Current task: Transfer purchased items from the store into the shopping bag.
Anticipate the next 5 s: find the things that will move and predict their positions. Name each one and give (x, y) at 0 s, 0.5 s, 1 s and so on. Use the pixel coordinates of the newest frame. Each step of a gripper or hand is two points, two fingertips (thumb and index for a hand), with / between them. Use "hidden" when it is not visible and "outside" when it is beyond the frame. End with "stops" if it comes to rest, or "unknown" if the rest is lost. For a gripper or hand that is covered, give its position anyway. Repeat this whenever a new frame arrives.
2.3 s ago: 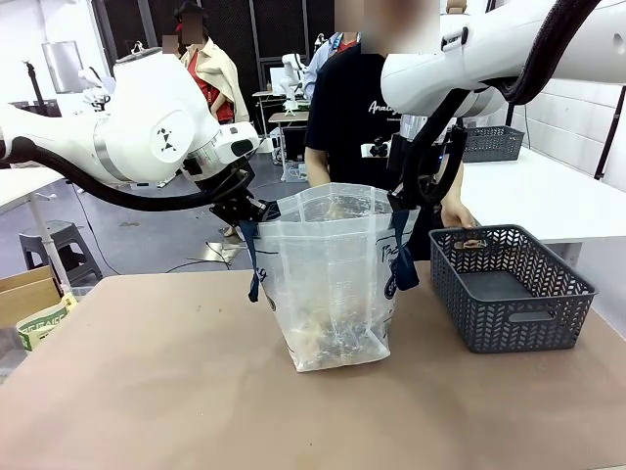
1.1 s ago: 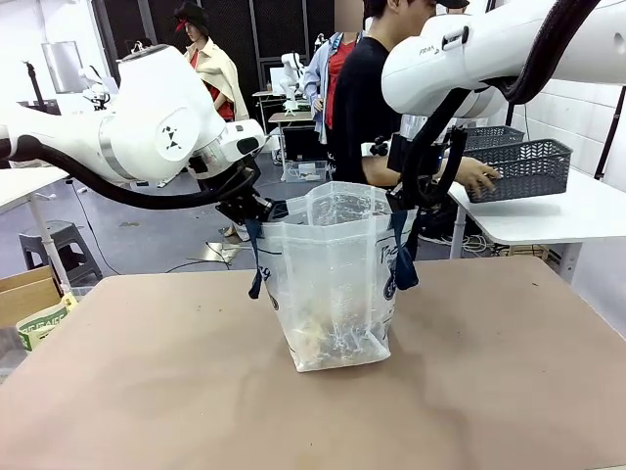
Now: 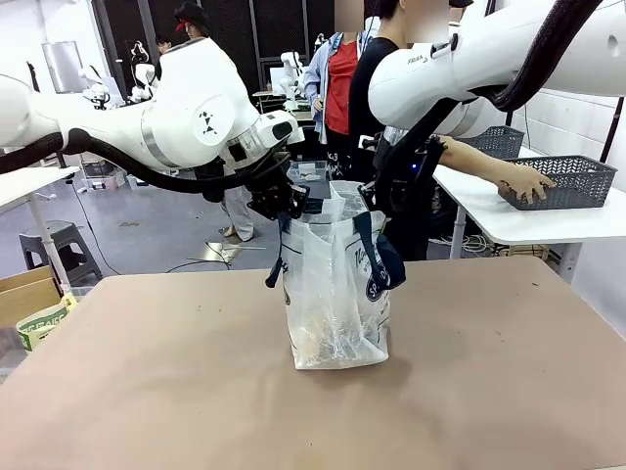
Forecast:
translucent shopping bag with navy handles: (335, 279) (330, 269) (332, 267) (338, 271) (337, 272) (334, 273) stops
dark gray plastic basket: (486, 144) (486, 144) (486, 144) (486, 144) (486, 144) (486, 144) (485, 149) (500, 162) (515, 162) stops
hand on the left: (541, 175)/(556, 185) (444, 239)/(446, 251) (409, 264)/(405, 277) (416, 264)/(410, 277) (423, 261)/(418, 274) (417, 262)/(411, 274) (413, 259)/(408, 272) (410, 259)/(405, 271) stops
hand on the right: outside outside outside outside outside (463, 127)/(468, 137) (471, 136)/(476, 148) (479, 148)/(483, 160) (496, 148)/(499, 159) (497, 145)/(496, 155) outside
robot's left gripper: (299, 233)/(299, 233) (299, 221)/(298, 221) (315, 223)/(315, 223) (327, 225)/(327, 225) (326, 227)/(326, 227) (328, 229)/(327, 229) (345, 217)/(327, 221) (359, 199)/(325, 211) (363, 202)/(326, 215) (361, 230)/(324, 239) (350, 239)/(329, 243)
robot's right gripper: (376, 232)/(375, 232) (359, 224)/(359, 224) (351, 222)/(350, 222) (346, 214)/(345, 214) (346, 217)/(345, 217) (340, 215)/(339, 215) stops

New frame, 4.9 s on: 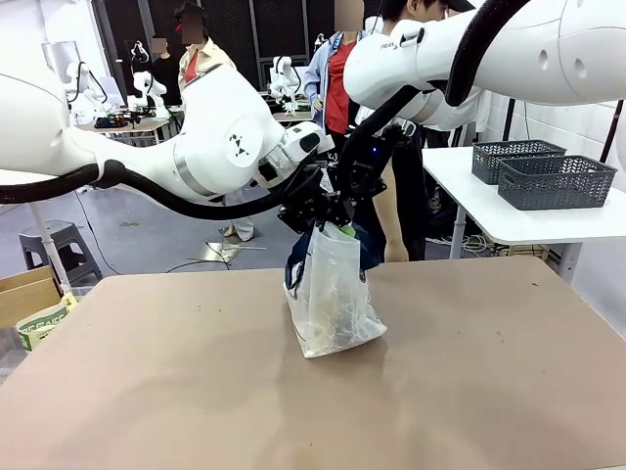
translucent shopping bag with navy handles: (334, 275) (333, 276) (332, 277) (332, 277) (332, 276) (333, 275) (333, 274) (333, 274) (333, 274) (333, 274) (297, 267)
hand on the left: (409, 259)/(403, 272) (400, 260)/(393, 273) (390, 261)/(383, 273) (354, 234)/(350, 244) (350, 229)/(350, 240) stops
robot's left gripper: (352, 238)/(328, 243) (337, 241)/(331, 242) (329, 243)/(329, 243) (329, 244)/(329, 244) (329, 244)/(329, 244) (329, 244)/(329, 244) (329, 244)/(329, 244) (329, 244)/(329, 244) (329, 244)/(329, 244) (329, 244)/(329, 244) (303, 232)/(303, 232)
robot's right gripper: (340, 215)/(340, 215) (340, 216)/(340, 216) (339, 219)/(338, 219) (339, 219)/(338, 219) (346, 217)/(328, 212) (390, 202)/(356, 192) (428, 196)/(410, 195) (443, 174)/(446, 183) (433, 154)/(431, 164) stops

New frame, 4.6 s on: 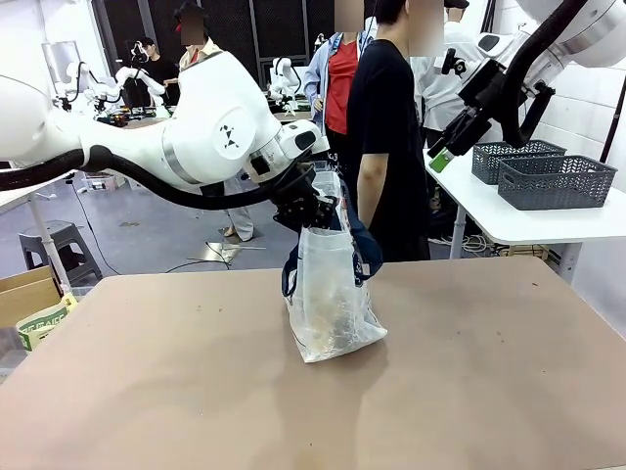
translucent shopping bag with navy handles: (333, 274) (289, 266) (235, 260) (194, 263) (192, 271) (173, 262) (127, 257) (101, 272) (84, 287) (81, 293) (83, 296)
robot's left gripper: (329, 244)/(328, 244) (294, 225)/(293, 225) (231, 203)/(230, 203) (180, 208)/(179, 208) (186, 214)/(185, 214) (166, 205)/(165, 205) (118, 210)/(117, 210) (83, 228)/(82, 228) (67, 244)/(66, 244) (67, 250)/(67, 250) (64, 255)/(63, 255)

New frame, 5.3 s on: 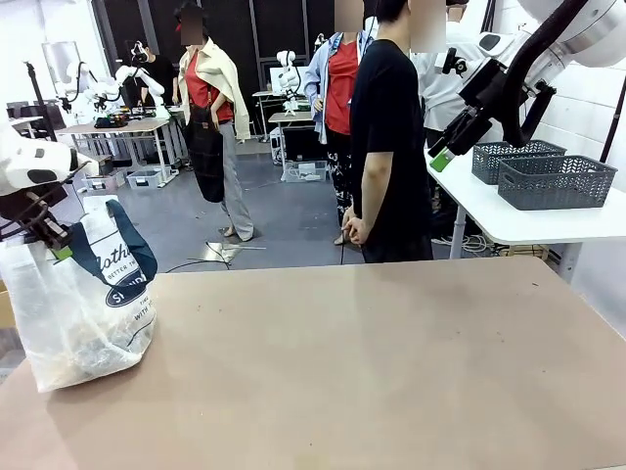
robot's left gripper: (63, 257)/(63, 257) (61, 263)/(61, 263) (66, 265)/(57, 259) (71, 266)/(46, 251) (76, 266)/(42, 246) (77, 263)/(43, 243) (78, 263)/(45, 243) (113, 224)/(96, 201) (157, 204)/(159, 179) (174, 205)/(180, 182) (173, 205)/(179, 183)

